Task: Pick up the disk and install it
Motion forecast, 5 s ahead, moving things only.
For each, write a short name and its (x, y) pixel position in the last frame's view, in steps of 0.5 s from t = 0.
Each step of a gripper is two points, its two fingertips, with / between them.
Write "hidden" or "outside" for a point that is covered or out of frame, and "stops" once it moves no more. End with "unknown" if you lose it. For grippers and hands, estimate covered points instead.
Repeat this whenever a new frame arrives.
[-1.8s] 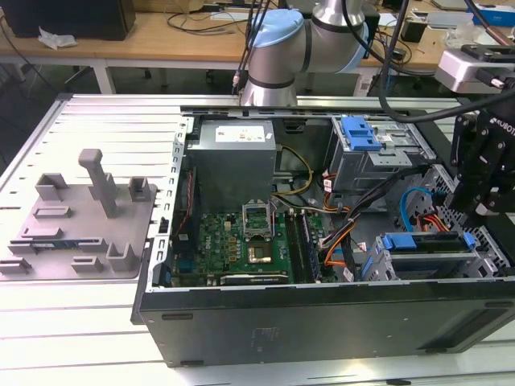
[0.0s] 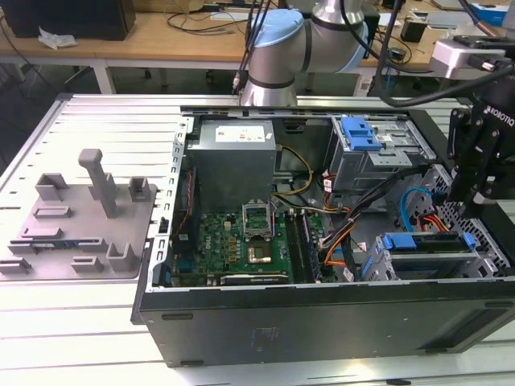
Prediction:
gripper: (459, 197)/(472, 211) (464, 201)/(479, 213) (460, 188)/(475, 198) (454, 184)/(469, 193) (443, 185)/(457, 194) (440, 187)/(454, 196) (439, 186)/(452, 195) (437, 188)/(451, 197) (436, 188)/(450, 198) (438, 191)/(447, 197) (440, 193)/(443, 195)

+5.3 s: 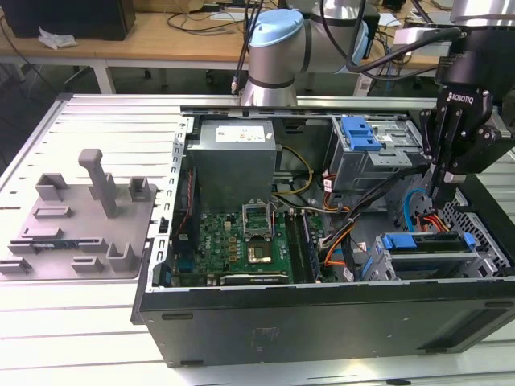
gripper: (440, 193)/(443, 195) (440, 193)/(443, 195) (437, 192)/(440, 194) (436, 195)/(439, 198) (436, 197)/(439, 200) (438, 203)/(441, 206) (438, 206)/(440, 210) (438, 209)/(441, 212) (437, 212)/(440, 215) (437, 214)/(440, 218) (438, 216)/(440, 220)

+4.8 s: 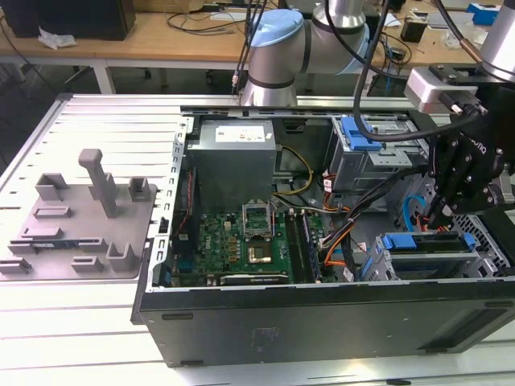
gripper: (437, 215)/(440, 219) (438, 217)/(440, 221) (438, 220)/(440, 223) (437, 220)/(440, 224) (437, 221)/(440, 224) (438, 221)/(440, 225) (438, 222)/(440, 226) (438, 223)/(440, 227) (437, 224)/(439, 228) stops

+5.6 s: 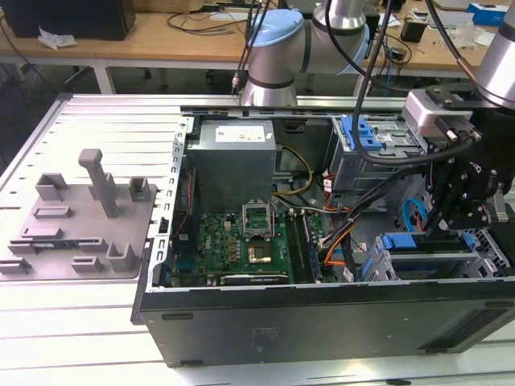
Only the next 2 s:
gripper: (434, 228)/(437, 232) (434, 229)/(436, 232) (434, 228)/(436, 233) (435, 218)/(442, 231) (439, 207)/(447, 220)

